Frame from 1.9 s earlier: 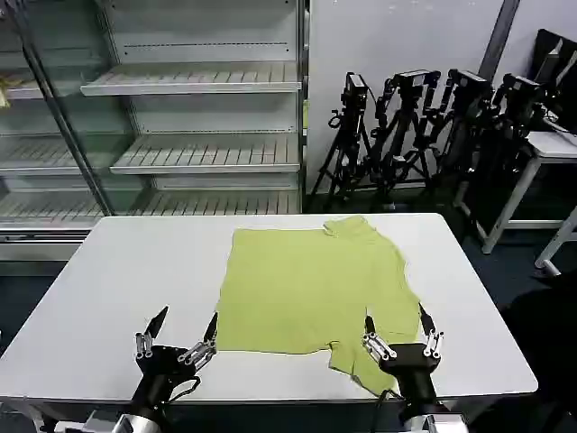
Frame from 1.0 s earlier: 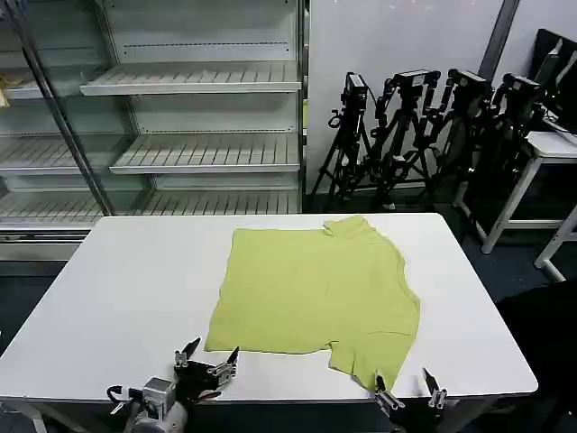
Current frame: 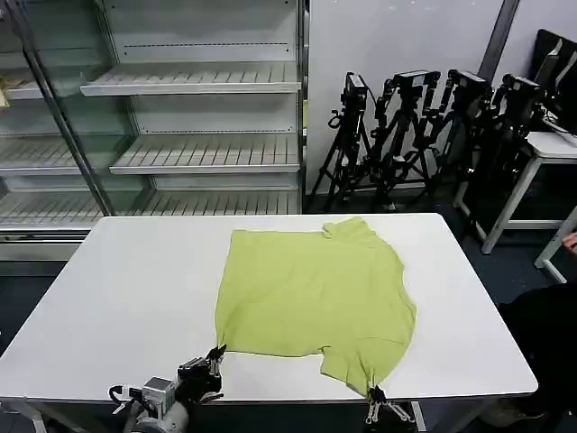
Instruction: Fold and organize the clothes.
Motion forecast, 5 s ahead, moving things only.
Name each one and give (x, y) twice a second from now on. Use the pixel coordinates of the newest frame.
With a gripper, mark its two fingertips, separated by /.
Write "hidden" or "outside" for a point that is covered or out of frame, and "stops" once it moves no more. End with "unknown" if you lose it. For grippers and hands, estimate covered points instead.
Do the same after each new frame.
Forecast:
lime green T-shirt: (316, 297) (312, 306) (307, 302) (306, 292) stops
robot's left gripper: (223, 343)/(224, 344) (214, 345)/(216, 345) (200, 337)/(202, 338) (206, 327)/(208, 328) (208, 318)/(209, 319) (209, 306)/(211, 307) (196, 292)/(226, 304) (194, 297)/(225, 308) (191, 309)/(222, 317) (212, 309)/(213, 309) (213, 313)/(214, 313)
robot's right gripper: (370, 384)/(370, 384) (380, 369)/(380, 369) (394, 334)/(394, 334) (399, 308)/(399, 308) (398, 303)/(398, 303) (397, 298)/(397, 298) (375, 298)/(407, 291) (378, 304)/(411, 298) (389, 324)/(422, 320) (385, 332)/(419, 328) (397, 335)/(397, 335)

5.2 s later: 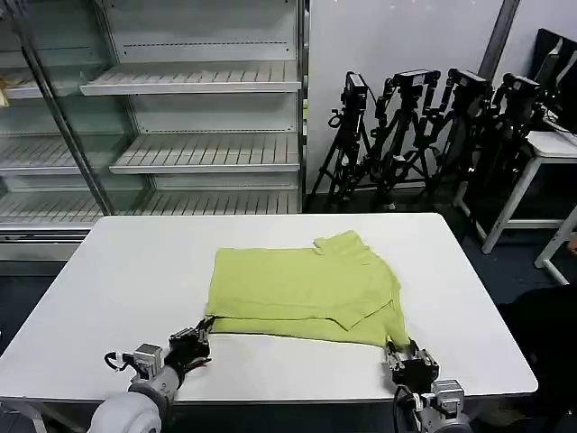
lime green T-shirt: (307, 291) (304, 303) (295, 321) (291, 324) (288, 326) (287, 327) stops
robot's left gripper: (213, 314)/(213, 314) (209, 325)/(210, 325) (193, 338)/(194, 338) (157, 342)/(194, 348) (140, 320)/(178, 324) (164, 298)/(197, 301) (182, 279)/(211, 281) (200, 270)/(202, 270) (204, 273)/(205, 273) (202, 276)/(204, 277) (197, 266)/(199, 266)
robot's right gripper: (395, 336)/(395, 336) (397, 348)/(397, 348) (381, 373)/(404, 367) (382, 369)/(420, 360) (390, 328)/(427, 321) (358, 275)/(390, 270) (336, 252)/(364, 248) (332, 251)/(341, 251) (336, 256)/(336, 256) (334, 257)/(334, 257) (339, 244)/(339, 244)

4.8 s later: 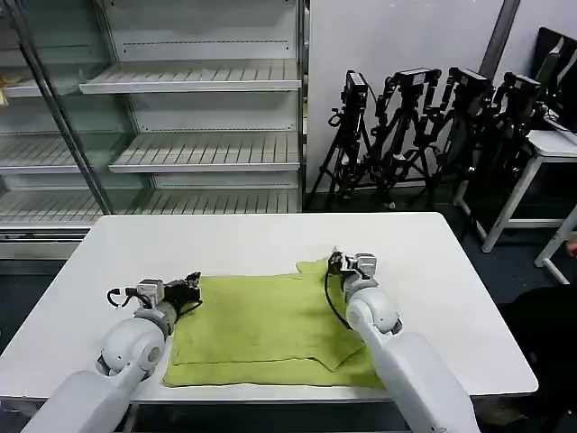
lime green T-shirt: (284, 329) (283, 328) (282, 331) (282, 346) (282, 347) (282, 347) (283, 347) (285, 347) (270, 346) (255, 344) (250, 341)
robot's left gripper: (198, 271)/(200, 271) (194, 263)/(196, 263) (187, 273)/(188, 273) (188, 299)/(189, 299) (168, 311)/(201, 317) (164, 318)/(199, 318) (195, 328)/(207, 327) (204, 333)/(205, 332) (185, 334)/(187, 333) (127, 317)/(129, 317) (122, 287)/(123, 287)
robot's right gripper: (336, 248)/(336, 248) (344, 242)/(344, 242) (355, 261)/(355, 261) (368, 295)/(368, 295) (353, 316)/(385, 314) (361, 322)/(393, 322) (366, 324)/(399, 325) (367, 324)/(400, 326) stops

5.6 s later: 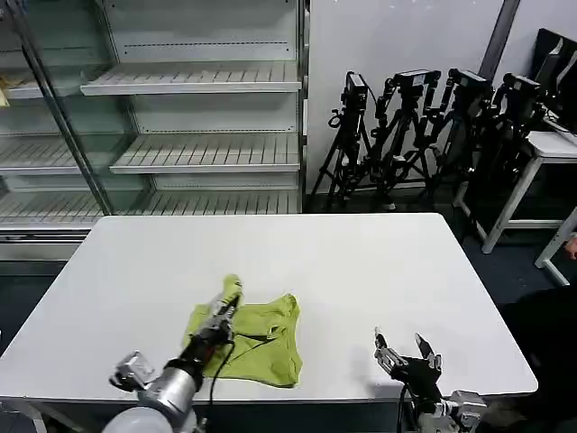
lime green T-shirt: (243, 338) (244, 339) (245, 341) (246, 342) (246, 342) (251, 343) (255, 344) (259, 345) (168, 322) (94, 292) (142, 307)
robot's left gripper: (224, 294)/(225, 294) (251, 309)/(276, 304) (246, 305)/(272, 301) (185, 309)/(213, 303) (190, 327)/(215, 318) (215, 328)/(224, 324) (228, 330)/(229, 330) (224, 328)/(224, 328) (149, 302)/(150, 301) (76, 256)/(77, 257) (168, 291)/(169, 291)
robot's right gripper: (379, 326)/(413, 330) (382, 325)/(416, 329) (378, 320)/(412, 324) (375, 320)/(409, 324) (381, 320)/(416, 323) (383, 318)/(418, 322) (382, 317)/(418, 321) (382, 315)/(418, 319) (377, 313)/(413, 317) (378, 315)/(414, 318) (383, 316)/(419, 319)

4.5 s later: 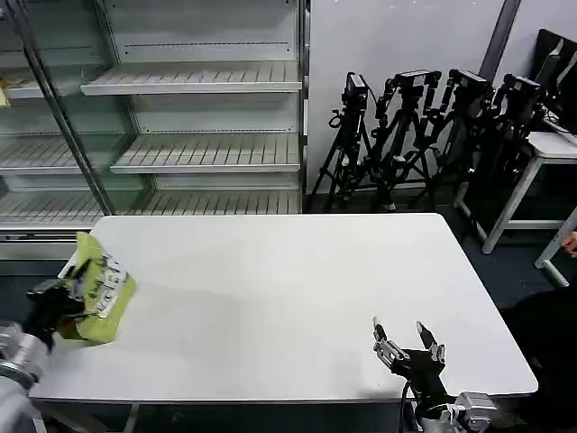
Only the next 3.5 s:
lime green T-shirt: (94, 292) (142, 307) (193, 305) (233, 305) (248, 306) stops
robot's left gripper: (76, 256)/(77, 257) (168, 291)/(169, 291) (228, 298)/(228, 299) (265, 286)/(295, 291) (272, 266)/(303, 269) (190, 268)/(226, 272) (134, 280)/(174, 284) (124, 285)/(165, 289)
robot's right gripper: (378, 315)/(414, 318) (383, 316)/(419, 319) (383, 318)/(420, 321) (385, 317)/(422, 320) (386, 306)/(426, 305) (386, 302)/(427, 300) (385, 299)/(426, 297) (387, 297)/(429, 295)

